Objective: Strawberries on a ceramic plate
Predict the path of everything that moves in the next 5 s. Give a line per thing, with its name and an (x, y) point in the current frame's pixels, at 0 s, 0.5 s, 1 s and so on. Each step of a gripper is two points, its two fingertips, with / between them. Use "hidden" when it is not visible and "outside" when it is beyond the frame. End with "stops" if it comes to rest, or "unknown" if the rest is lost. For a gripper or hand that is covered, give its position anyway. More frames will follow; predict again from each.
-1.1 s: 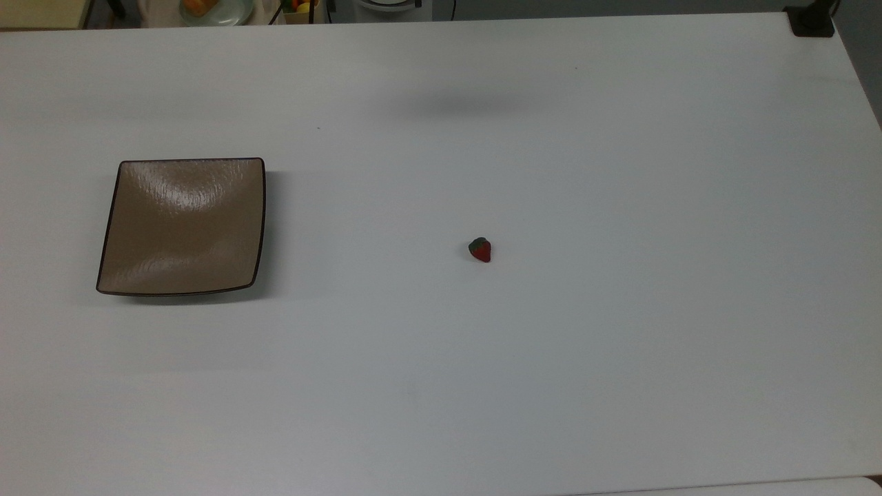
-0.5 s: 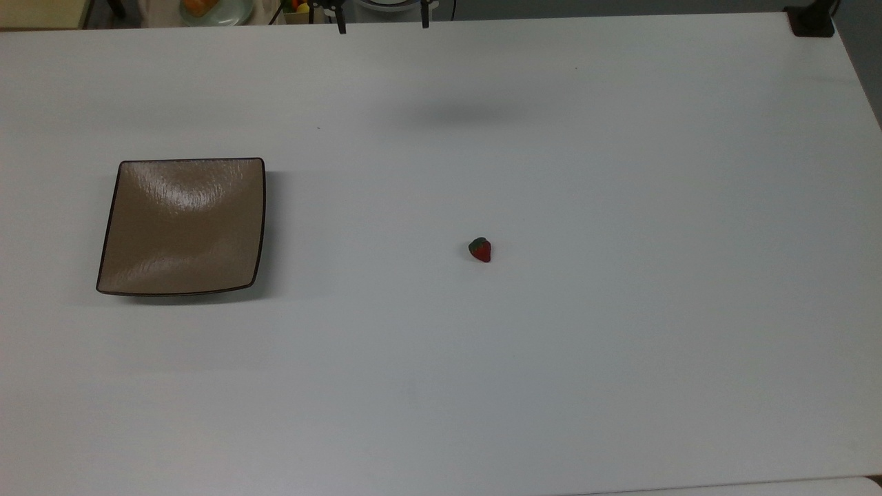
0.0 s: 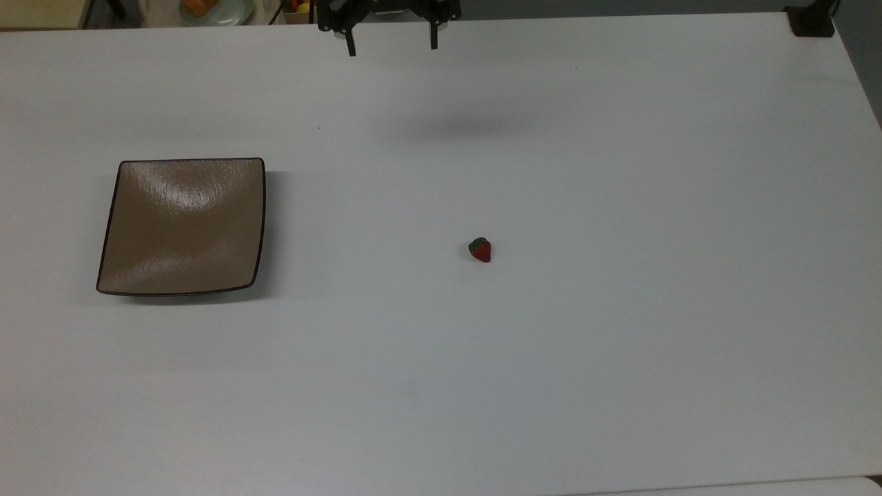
red strawberry: (480, 249) (480, 249) (480, 249) (480, 249) (480, 249) (480, 249) (480, 249) (477, 251) (464, 217) (404, 133) (301, 59)
gripper: (356, 54)/(430, 48) (367, 90)/(440, 83) (400, 145)/(469, 135) (434, 200)/(498, 187) (442, 240)/(502, 227) (446, 257)/(504, 244) (451, 261)/(497, 251) (465, 261)/(485, 256) (455, 231)/(477, 227) (389, 137)/(414, 134) (286, 65)/(312, 58)

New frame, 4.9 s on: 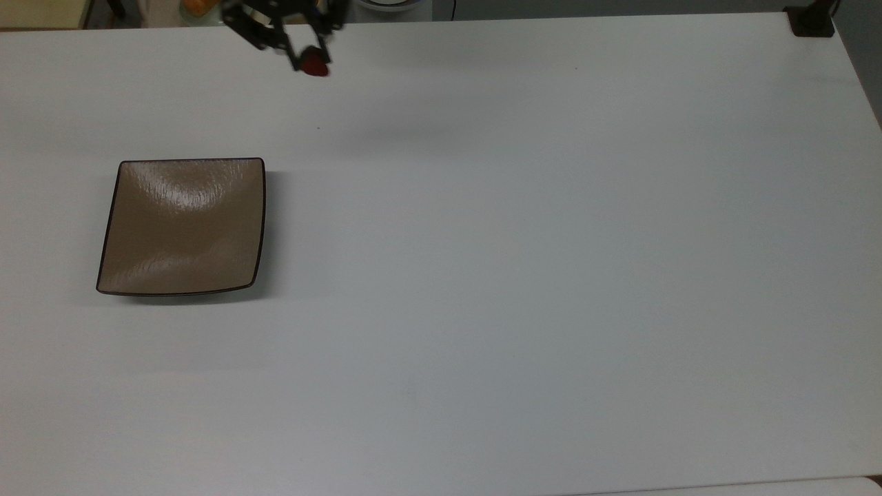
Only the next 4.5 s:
red strawberry: (314, 61) (211, 52) (153, 129) (164, 196) (187, 228) (197, 240) stops
gripper: (304, 70)/(330, 64) (197, 60)/(223, 53) (141, 134)/(167, 129) (150, 203)/(174, 199) (174, 237)/(196, 232) (162, 241)/(220, 227) (144, 167)/(216, 158) (177, 30)/(254, 24) outside (372, 5)/outside

